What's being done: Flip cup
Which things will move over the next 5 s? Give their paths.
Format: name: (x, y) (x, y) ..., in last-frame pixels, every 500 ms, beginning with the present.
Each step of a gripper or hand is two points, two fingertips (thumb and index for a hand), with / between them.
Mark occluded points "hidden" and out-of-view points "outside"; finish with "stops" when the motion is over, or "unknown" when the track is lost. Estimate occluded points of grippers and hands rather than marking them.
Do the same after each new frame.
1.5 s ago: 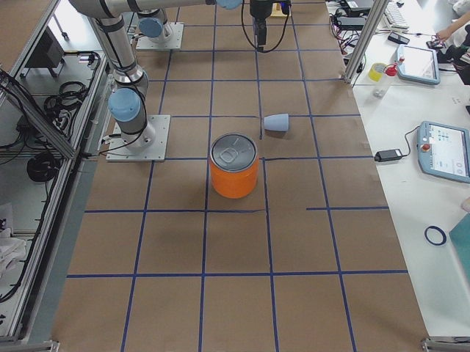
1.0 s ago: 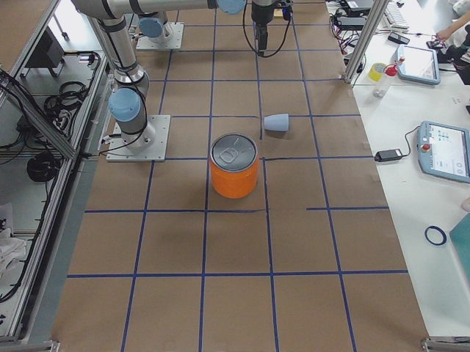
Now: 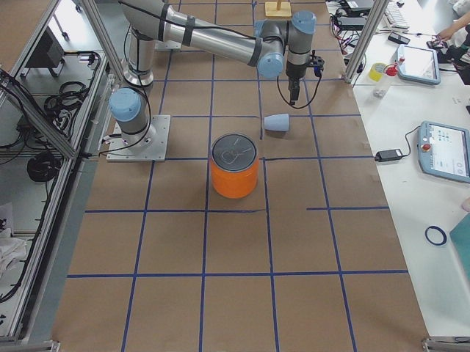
light blue cup: (276, 122) (276, 122) (276, 122) (276, 122) (276, 122) (276, 116) (277, 107) (277, 97) (273, 87) (268, 76) (263, 66)
hand on the left: (440, 38)/(436, 36) (439, 36)/(435, 34) (439, 33)/(434, 31) (441, 35)/(437, 33) (445, 39)/(442, 38) (449, 41)/(445, 39) (452, 40)/(448, 38) (454, 40)/(451, 37) (451, 40)/(447, 38) (447, 41)/(443, 38) (443, 41)/(438, 39)
robot's right gripper: (290, 89)/(291, 104) (291, 103)/(292, 117) (288, 112)/(287, 127) (286, 112)/(286, 127) (284, 116)/(285, 130) (283, 119)/(283, 133) (283, 120)/(284, 132) (284, 99)/(287, 111) (271, 69)/(276, 79) (264, 59)/(272, 66) (261, 60)/(273, 64)

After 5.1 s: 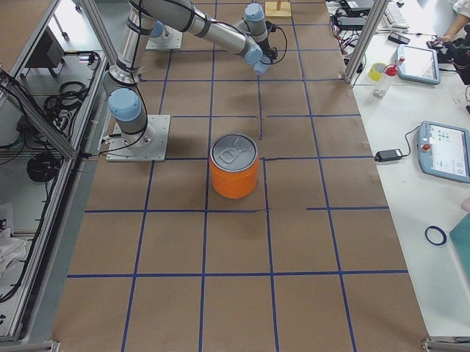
robot's left gripper: outside outside outside outside outside outside outside/(261, 7) (268, 23)/(271, 28) (267, 45)/(268, 50) (264, 54)/(265, 58) (262, 60)/(264, 63)
robot's right gripper: (260, 60)/(273, 63) (254, 62)/(267, 62) (253, 65)/(267, 64) (254, 67)/(267, 66) (253, 65)/(269, 63) (253, 55)/(268, 58) (252, 49)/(265, 58) (252, 48)/(262, 60) (263, 53)/(269, 67) (263, 53)/(268, 68) (266, 51)/(268, 65)

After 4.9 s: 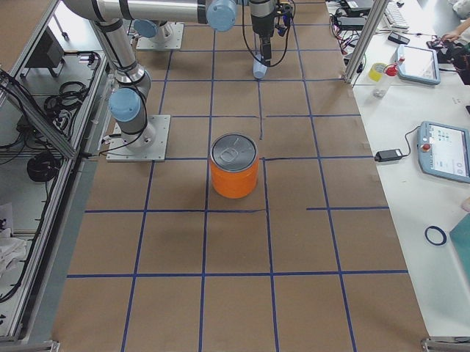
light blue cup: (260, 66) (263, 65) (265, 64) (265, 64) (265, 63) (264, 63) (262, 61) (261, 59) (264, 52) (267, 46) (279, 28)
robot's left gripper: (263, 59)/(264, 63) (265, 60)/(266, 62) (274, 51)/(274, 52) (276, 50)/(276, 50) (277, 51)/(277, 56) (276, 57)/(271, 61) (271, 60)/(267, 63) (269, 60)/(268, 61) (270, 57)/(270, 58) (273, 48)/(273, 49) (283, 33)/(283, 34)

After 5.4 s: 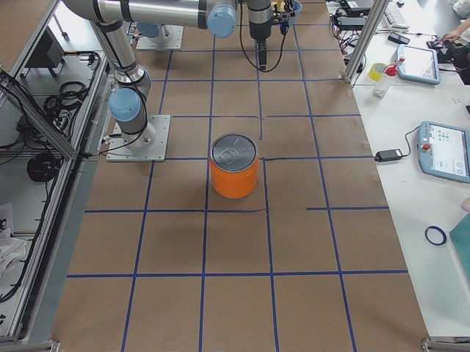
light blue cup: (292, 11) (286, 18) (280, 24) (277, 28) stops
robot's left gripper: (294, 17)/(294, 18) (294, 13)/(294, 14) (286, 21)/(286, 22) (283, 25)/(283, 26) (282, 27)/(282, 28) (280, 24)/(279, 29) (279, 6)/(278, 13) outside/(270, 1) outside outside outside

